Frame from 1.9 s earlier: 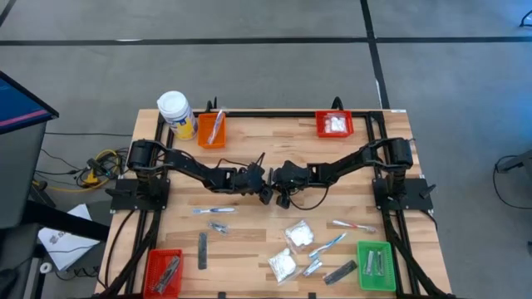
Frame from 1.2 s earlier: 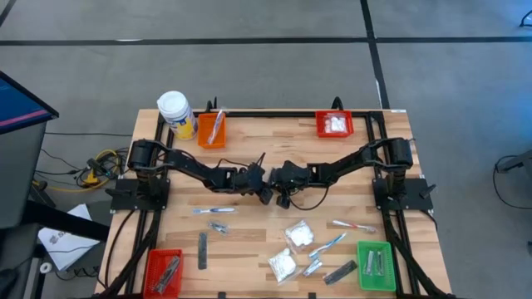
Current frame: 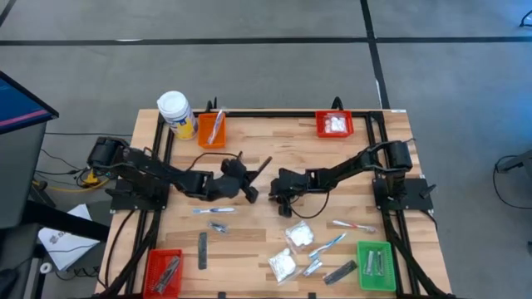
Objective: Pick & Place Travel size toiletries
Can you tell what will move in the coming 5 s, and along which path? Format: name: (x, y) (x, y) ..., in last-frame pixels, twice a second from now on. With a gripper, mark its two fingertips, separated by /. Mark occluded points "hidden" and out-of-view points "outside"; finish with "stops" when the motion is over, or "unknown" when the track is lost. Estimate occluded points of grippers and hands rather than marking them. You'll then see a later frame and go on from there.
dark comb in clear wrapper: (259, 170) (259, 171) (263, 181) (266, 195) (263, 198) (268, 197) (271, 196) (276, 194) (277, 193) stops
robot's left gripper: (257, 172)/(257, 172) (257, 172)/(257, 172) (262, 183)/(262, 184) (264, 197)/(264, 198) (261, 194)/(261, 194) (268, 197)/(268, 197) (271, 195)/(271, 195) (274, 194)/(274, 195) stops
robot's right gripper: (269, 202)/(269, 198) (266, 207)/(266, 202) (275, 199)/(274, 193) (301, 212)/(298, 206) (313, 204)/(309, 196) (309, 207)/(305, 199) (294, 203)/(292, 196) (290, 199)/(288, 191) (288, 197)/(284, 180) (280, 199)/(277, 183) (279, 197)/(277, 186)

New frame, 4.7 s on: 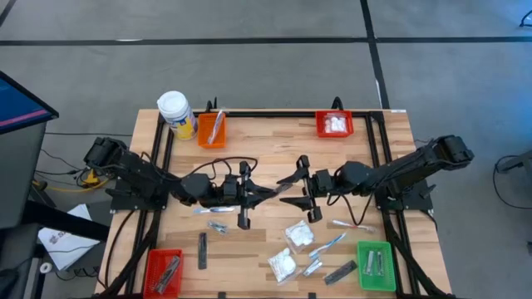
dark comb in clear wrapper: (278, 190) (279, 190) (278, 189) (272, 187) (269, 189) (269, 190) (269, 190) (268, 190) (265, 191) (255, 195) (241, 210)
robot's left gripper: (276, 192)/(276, 193) (276, 192)/(276, 193) (277, 190)/(277, 193) (277, 186)/(277, 195) (276, 182)/(277, 192) (275, 186)/(275, 193) (275, 187)/(275, 188) (275, 189)/(275, 189) (271, 190)/(271, 190) (263, 189)/(263, 189) (248, 204)/(248, 204)
robot's right gripper: (280, 199)/(277, 184) (278, 194)/(277, 189) (277, 192)/(277, 191) (273, 187)/(273, 187) (271, 191)/(271, 191) (271, 191)/(271, 191) (271, 191)/(271, 191) (272, 196)/(271, 187) (277, 191)/(276, 177) (284, 182)/(284, 168) (284, 176)/(284, 162)

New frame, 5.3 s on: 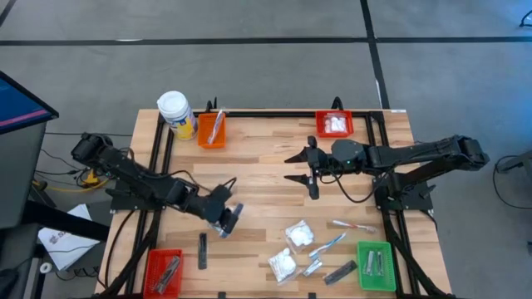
dark comb in clear wrapper: (233, 218) (206, 251) (183, 270) (173, 280) (166, 281) (165, 277) (166, 273) stops
robot's left gripper: (236, 220)/(237, 220) (211, 247)/(211, 247) (189, 264)/(189, 264) (181, 274)/(181, 274) (164, 274)/(164, 274) (162, 276)/(162, 276) (167, 269)/(167, 269) (167, 267)/(169, 268) (165, 267)/(169, 269) (169, 272)/(172, 274) (181, 273)/(183, 274)

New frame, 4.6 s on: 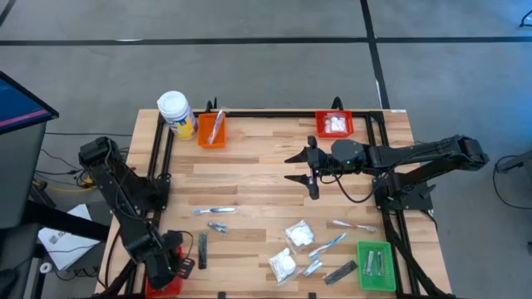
robot's left gripper: (171, 271)/(174, 273) (183, 273)/(186, 274) (197, 264)/(199, 266) (211, 257)/(213, 259) (222, 249)/(223, 252) (235, 240)/(235, 242) (244, 233)/(245, 237) (235, 223)/(236, 226) (234, 222)/(235, 225) (232, 214)/(233, 216) (246, 210)/(247, 213)
robot's right gripper: (284, 176)/(285, 163) (284, 176)/(285, 163) (284, 176)/(285, 163) (284, 176)/(285, 163) (284, 176)/(285, 163) (284, 176)/(285, 163) (285, 177)/(285, 163) (285, 176)/(286, 162) (297, 178)/(297, 164) (314, 183)/(315, 170) (321, 196)/(321, 183)

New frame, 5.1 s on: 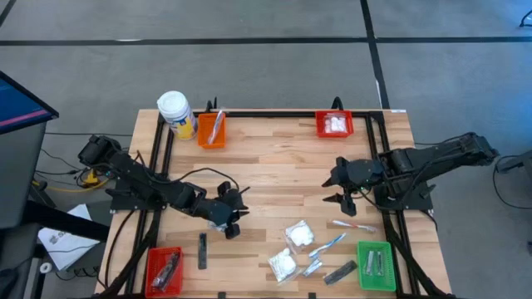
robot's left gripper: (249, 208)/(249, 212) (253, 204)/(253, 207) (256, 206)/(257, 209) (261, 209)/(261, 212) stops
robot's right gripper: (323, 200)/(323, 187) (329, 205)/(330, 193) (351, 226)/(353, 215) (359, 225)/(363, 215) (360, 225)/(364, 215) (358, 234)/(359, 229) (358, 232)/(358, 229) (353, 225)/(354, 222) (348, 226)/(348, 226) (356, 220)/(357, 220) (356, 221)/(356, 219)

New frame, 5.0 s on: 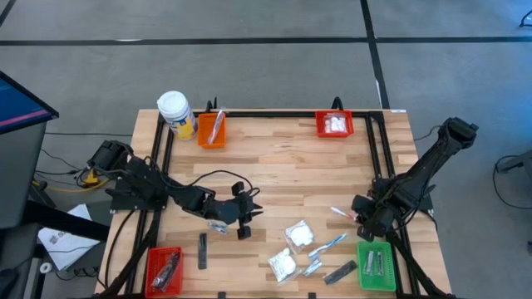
wrapped red and white toothbrush: (350, 217) (350, 217) (350, 216) (349, 215) (341, 209) (330, 207) (315, 206) (305, 211) (295, 211) (288, 213) (288, 213)
robot's left gripper: (263, 209)/(263, 212) (263, 209)/(263, 212) (263, 209)/(263, 212) (263, 209)/(263, 212) (263, 209)/(264, 212) (266, 209)/(266, 212) (269, 214)/(269, 218) (276, 216)/(276, 220) (282, 212)/(281, 220) (284, 212)/(283, 226) (286, 203)/(285, 217)
robot's right gripper: (356, 221)/(356, 219) (356, 224)/(360, 214) (357, 222)/(360, 214) (357, 218)/(357, 217) (345, 213)/(346, 212) (333, 212)/(333, 211) (315, 210)/(315, 209) (306, 213)/(306, 213) (292, 214)/(292, 213) (288, 217)/(288, 216) (288, 217)/(288, 216)

